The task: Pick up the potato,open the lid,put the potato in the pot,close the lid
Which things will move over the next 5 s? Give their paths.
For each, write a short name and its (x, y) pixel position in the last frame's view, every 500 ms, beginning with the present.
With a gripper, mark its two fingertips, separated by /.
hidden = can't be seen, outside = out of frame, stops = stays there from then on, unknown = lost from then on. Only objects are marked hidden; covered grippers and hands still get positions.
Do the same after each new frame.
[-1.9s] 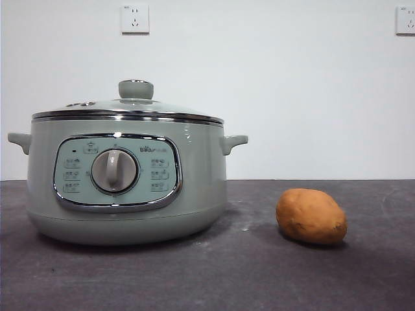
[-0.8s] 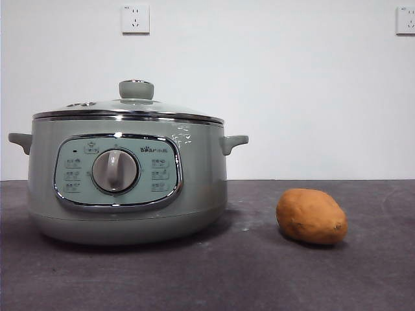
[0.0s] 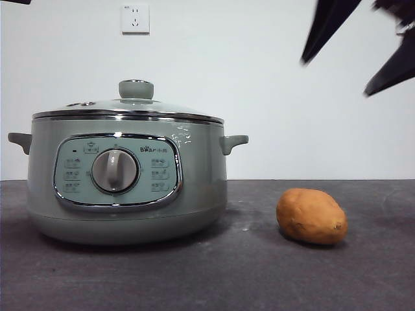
potato: (311, 216) (311, 216) (319, 207) (349, 99) (358, 91) (353, 79) (282, 26) (178, 72) hidden hidden hidden
glass pot lid with knob: (129, 108) (129, 108) (129, 108) (129, 108) (129, 108) (128, 97) (105, 26) hidden hidden hidden hidden
left gripper: (30, 3)/(58, 0) (32, 3)/(61, 0) (31, 7)/(61, 0) (63, 30)/(96, 12) (101, 73)/(133, 65) (121, 85)/(152, 83) outside outside outside outside outside
right gripper: (303, 63)/(366, 95) (266, 200)/(329, 204) (283, 211)/(340, 204) (310, 102)/(376, 98) (317, 94)/(384, 91) (314, 81)/(380, 78) (252, 21)/(307, 29) (151, 69)/(199, 75) (117, 159)/(165, 162) (102, 166)/(171, 171) outside

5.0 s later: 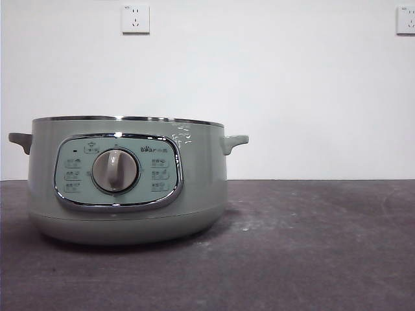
glass pot lid with knob: hidden hidden (121, 87) (128, 104) (130, 108) stops
left gripper: outside outside (116, 67)/(149, 72) (123, 91)/(154, 92) (124, 98)/(154, 97) (122, 87)/(154, 86) (111, 31)/(153, 27) outside outside outside outside

